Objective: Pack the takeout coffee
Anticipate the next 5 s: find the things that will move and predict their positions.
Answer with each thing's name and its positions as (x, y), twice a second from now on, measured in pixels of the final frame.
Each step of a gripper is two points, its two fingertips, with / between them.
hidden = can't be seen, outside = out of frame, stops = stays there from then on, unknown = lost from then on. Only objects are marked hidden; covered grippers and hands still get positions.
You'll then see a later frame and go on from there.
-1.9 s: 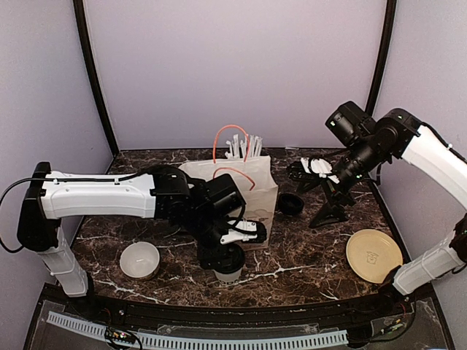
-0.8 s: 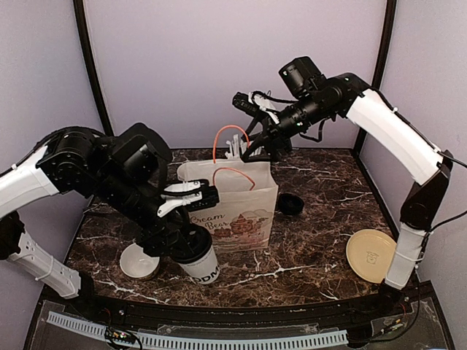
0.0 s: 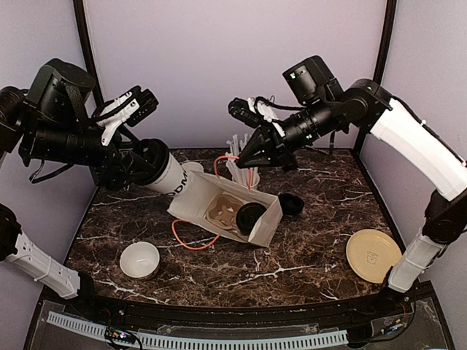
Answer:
white paper bag with orange handles: (226, 209) (231, 236) (233, 237) (236, 246) (233, 254) (231, 259) (229, 259) (227, 260) (226, 262) (222, 260) (221, 256)
white coffee cup with black lid: (162, 169) (200, 207) (212, 237) hidden hidden (214, 254) hidden hidden hidden hidden hidden
white coffee cup with black lid: (251, 219) (252, 230) (252, 230) (255, 240) (254, 246) (254, 250) (255, 250) (254, 251) (252, 254) stops
brown cardboard cup carrier: (233, 217) (233, 232) (234, 233) hidden hidden hidden hidden hidden hidden hidden hidden
robot's left gripper: (139, 145)/(153, 171) (177, 176)/(186, 211) (195, 205)/(203, 246) (219, 233)/(219, 269) (216, 239)/(211, 271) (215, 242)/(212, 272) (216, 235)/(215, 264) (218, 237)/(216, 265) (215, 240)/(211, 266) (215, 235)/(212, 261) (214, 232)/(212, 258)
robot's right gripper: (238, 164)/(238, 163) (247, 191)/(247, 191) (249, 195)/(249, 194) (247, 213)/(247, 213) (243, 227)/(242, 227) (240, 232)/(239, 232) (237, 237)/(237, 237) (234, 239)/(234, 239) (234, 250)/(234, 250) (237, 252)/(233, 248) (255, 214)/(240, 197)

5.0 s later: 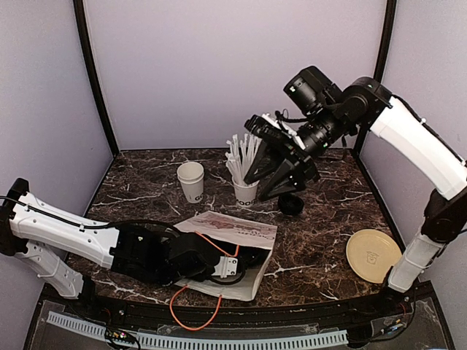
white paper bag with orange handles: (221, 256) (221, 244) (231, 224) (238, 210) (237, 211) (231, 214) (241, 212) (242, 212) (241, 211) (235, 215) (231, 218)
white coffee cup with black lid: (249, 252) (249, 240) (252, 229) (255, 222) (255, 222) (252, 224) (258, 222) (259, 223) (259, 223) hidden hidden
robot's left gripper: (214, 232)/(212, 257) (215, 219)/(215, 246) (222, 209)/(224, 233) (226, 203)/(230, 223) (224, 205)/(229, 226) (220, 208)/(226, 229) (229, 204)/(234, 225) (228, 205)/(234, 226) (231, 203)/(237, 225) (231, 192)/(239, 220) (231, 173)/(241, 204)
robot's right gripper: (259, 199)/(247, 183) (288, 173)/(282, 166) (301, 184)/(294, 178) (305, 188)/(298, 182) (304, 188)/(296, 183) (303, 185)/(296, 180) (303, 185)/(296, 180) (303, 184)/(296, 178) (304, 183)/(296, 178) (304, 184)/(296, 178) (290, 165)/(285, 159)

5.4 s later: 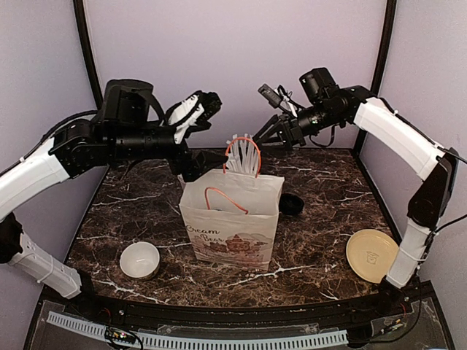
white paper bag with orange handles: (231, 219) (231, 219) (231, 219) (223, 255) (220, 277) (222, 263) (225, 234) (231, 220) stops
white coffee cup with black lid: hidden (217, 227) hidden (208, 252) (209, 256) (209, 251) (213, 238) hidden hidden (217, 227) hidden
white coffee cup with black lid: hidden hidden hidden (247, 257) (247, 260) (248, 254) (250, 241) hidden hidden hidden hidden
brown cardboard cup carrier: hidden hidden hidden (228, 255) hidden (229, 254) (231, 246) hidden hidden hidden hidden
robot's left gripper: (211, 128)/(227, 161) (178, 111)/(201, 141) (163, 111)/(191, 137) (154, 113)/(183, 138) (149, 110)/(179, 134) (151, 115)/(180, 139) (154, 121)/(184, 147) (179, 122)/(204, 137) (173, 122)/(199, 137) (165, 117)/(191, 131) (166, 118)/(192, 132)
robot's right gripper: (256, 147)/(254, 141) (264, 140)/(268, 129) (252, 156)/(253, 145) (225, 215)/(225, 215) (230, 263)/(229, 263) (234, 216)/(234, 216) (243, 183)/(242, 175) (260, 160)/(261, 143) (272, 139)/(276, 131) (262, 150)/(268, 147) (259, 143)/(263, 141)

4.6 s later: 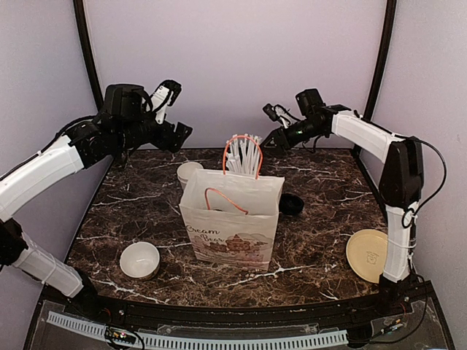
white paper-wrapped straw: (253, 167) (255, 163) (257, 158) (262, 144) (257, 105) (226, 130) (225, 181) (220, 194) hidden hidden hidden
robot's left gripper: (165, 117)/(191, 131) (167, 118)/(192, 132) (167, 119)/(192, 132) (165, 118)/(191, 132) (165, 113)/(191, 126) (152, 103)/(180, 115) (148, 111)/(176, 123) (149, 114)/(176, 126) (149, 114)/(177, 126) (153, 118)/(181, 131) (158, 123)/(185, 138)
robot's right gripper: (262, 148)/(267, 145) (259, 144)/(262, 143) (264, 142)/(264, 142) (275, 109)/(275, 109) (285, 59)/(285, 59) (243, 82)/(243, 82) (226, 143)/(226, 143) (224, 173)/(223, 166) (278, 140)/(277, 131) (264, 151)/(269, 147) (259, 142)/(263, 140)

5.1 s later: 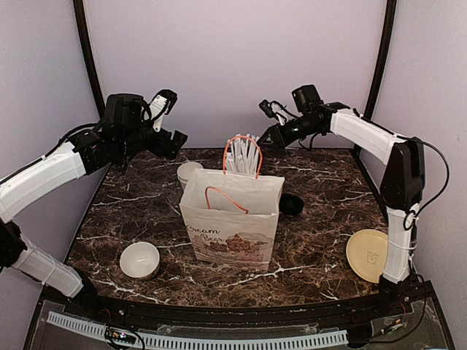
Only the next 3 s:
white paper-wrapped straw: (251, 167) (252, 165) (255, 147) (255, 106) (241, 115) (224, 150) hidden
robot's left gripper: (158, 123)/(185, 138) (159, 123)/(186, 138) (159, 123)/(186, 137) (161, 124)/(187, 138) (159, 122)/(186, 136) (157, 121)/(185, 134) (151, 117)/(179, 130)
robot's right gripper: (258, 144)/(262, 142) (259, 144)/(259, 144) (267, 121)/(267, 121) (279, 77)/(279, 77) (278, 68)/(278, 68) (243, 126)/(243, 126) (247, 170)/(243, 157)

